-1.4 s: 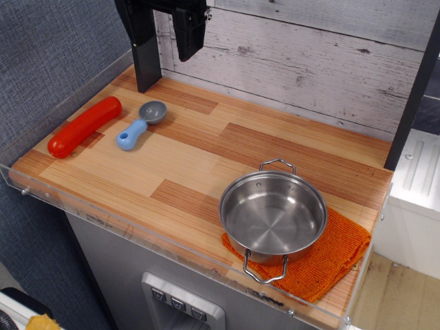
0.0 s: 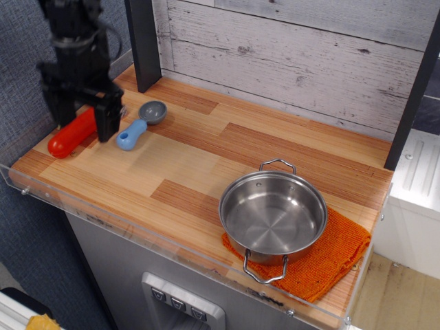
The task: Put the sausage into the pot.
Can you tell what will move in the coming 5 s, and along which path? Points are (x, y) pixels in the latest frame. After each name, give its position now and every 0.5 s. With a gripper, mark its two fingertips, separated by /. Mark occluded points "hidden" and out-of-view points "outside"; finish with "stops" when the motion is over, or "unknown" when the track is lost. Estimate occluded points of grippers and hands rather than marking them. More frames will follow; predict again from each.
red sausage: (85, 126) (90, 126) (96, 127) (98, 120) (116, 91) (189, 90) (262, 152) (281, 181) (272, 188) stops
black robot gripper: (62, 127)/(104, 142) (63, 139)/(99, 151) (63, 151)/(93, 161) (61, 155)/(85, 163) (74, 127)/(103, 137) (139, 125)/(171, 140) (204, 181)/(231, 205) (222, 208)/(247, 233) (214, 210)/(250, 242) (183, 156)/(229, 186) (141, 71)/(194, 89)

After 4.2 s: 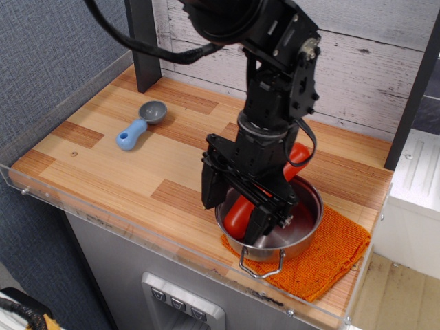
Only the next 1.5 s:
black robot gripper: (208, 208)/(250, 243) (166, 122)/(215, 147) (130, 70)/(183, 87) (104, 68)/(154, 83)

